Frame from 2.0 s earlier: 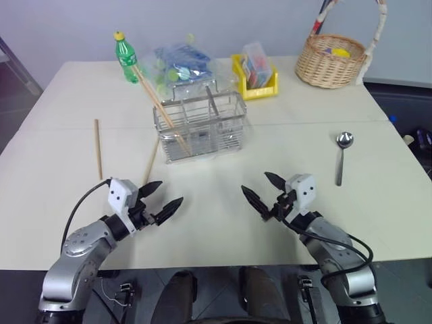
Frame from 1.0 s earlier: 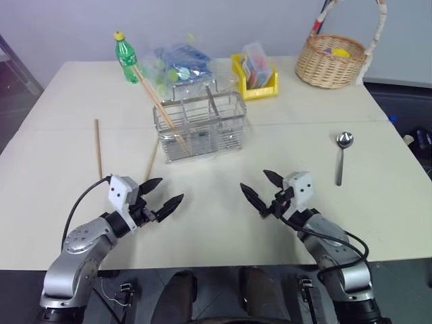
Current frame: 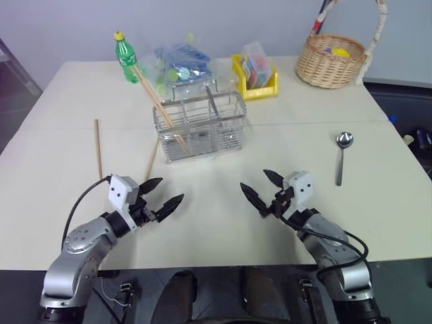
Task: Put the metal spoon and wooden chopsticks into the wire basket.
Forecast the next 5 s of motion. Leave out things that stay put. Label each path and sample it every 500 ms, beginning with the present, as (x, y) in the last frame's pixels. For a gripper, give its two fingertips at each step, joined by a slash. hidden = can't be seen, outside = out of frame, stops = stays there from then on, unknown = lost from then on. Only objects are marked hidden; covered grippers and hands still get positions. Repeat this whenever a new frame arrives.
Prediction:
metal spoon: (342, 159) (342, 159) (342, 159) (342, 159) (342, 159) (342, 159) (339, 158) (334, 156) (328, 131) (318, 69) (275, 27)
left gripper: (163, 178)/(184, 194) (163, 178)/(184, 194) (164, 178)/(185, 194) (168, 176)/(188, 197) (183, 168)/(196, 198) (190, 161)/(204, 189) (193, 157)/(207, 185) (195, 151)/(209, 182) (192, 147)/(206, 177) (181, 141)/(198, 168) (164, 135)/(186, 159)
right gripper: (240, 182)/(263, 169) (240, 182)/(263, 169) (240, 182)/(264, 169) (244, 179)/(268, 167) (280, 152)/(308, 144) (321, 146)/(348, 144) (329, 149)/(349, 147) (329, 151)/(339, 150) (326, 129)/(331, 128) (316, 73)/(321, 72) (271, 27)/(277, 27)

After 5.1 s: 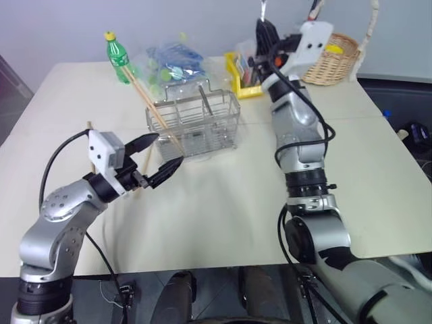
metal spoon: (263, 20) (225, 39) (215, 60) (217, 76) (217, 100) (215, 111) (217, 111) stops
left gripper: (159, 134)/(184, 157) (153, 141)/(180, 160) (153, 135)/(182, 152) (152, 135)/(182, 152) (144, 137)/(174, 153) (121, 144)/(153, 155) (97, 150)/(130, 156) (95, 151)/(129, 154) (103, 150)/(136, 153) (116, 153)/(146, 155) (129, 164)/(157, 166)
right gripper: (259, 19)/(265, 19) (221, 34)/(228, 34) (211, 58)/(218, 58) (208, 64)/(223, 61) (210, 58)/(239, 48) (224, 67)/(256, 50) (239, 119)/(265, 96) (243, 176)/(261, 147) (248, 203)/(261, 166) (247, 204)/(259, 165) (249, 212)/(262, 173)

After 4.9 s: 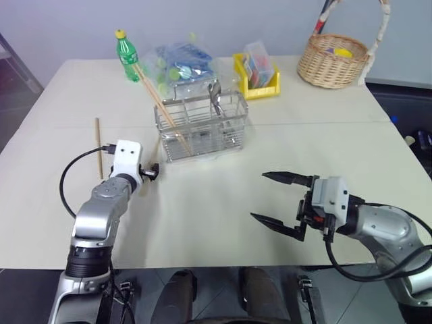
wooden chopstick: (151, 165) (151, 165) (142, 163) (95, 147) (57, 43) (121, 17) (154, 49) (164, 57) (172, 86) (161, 109) (161, 109)
left gripper: (128, 164)/(157, 166) (134, 165)/(157, 166) (140, 163)/(144, 164) (92, 151)/(98, 151) (53, 38)/(59, 38) (117, 2)/(121, 1) (152, 44)/(157, 43) (163, 60)/(167, 59) (163, 67)/(178, 67) (157, 62)/(183, 61) (58, 61)/(96, 63)
right gripper: (250, 213)/(262, 174) (248, 207)/(262, 169) (250, 203)/(264, 167) (250, 203)/(264, 167) (248, 181)/(267, 147) (243, 176)/(263, 143) (238, 176)/(259, 143) (238, 176)/(259, 143) (238, 177)/(259, 144) (238, 176)/(259, 144) (238, 182)/(252, 146)

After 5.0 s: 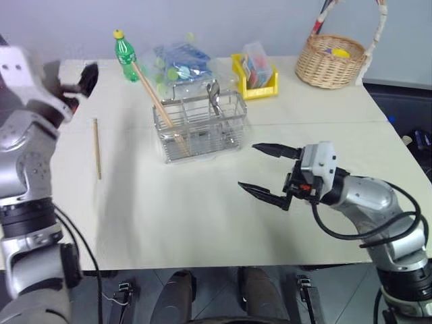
wooden chopstick: (99, 148) (99, 148) (99, 148) (96, 150) (85, 141) (93, 79) (96, 11) (124, 24) (157, 48) (175, 70) (185, 99)
left gripper: (58, 61)/(96, 63) (44, 140)/(77, 140) (75, 151)/(104, 149) (84, 151)/(104, 149) (82, 143)/(87, 141) (90, 79)/(96, 78) (93, 3)/(99, 3) (122, 24)/(127, 24) (155, 54)/(160, 54) (167, 73)/(177, 75) (155, 71)/(181, 78)
right gripper: (238, 182)/(252, 146) (236, 184)/(246, 144) (232, 187)/(243, 147) (233, 183)/(246, 144) (237, 178)/(253, 141) (244, 173)/(264, 142) (253, 163)/(279, 139) (253, 160)/(279, 137) (251, 155)/(278, 133) (249, 152)/(276, 130) (248, 152)/(273, 131)

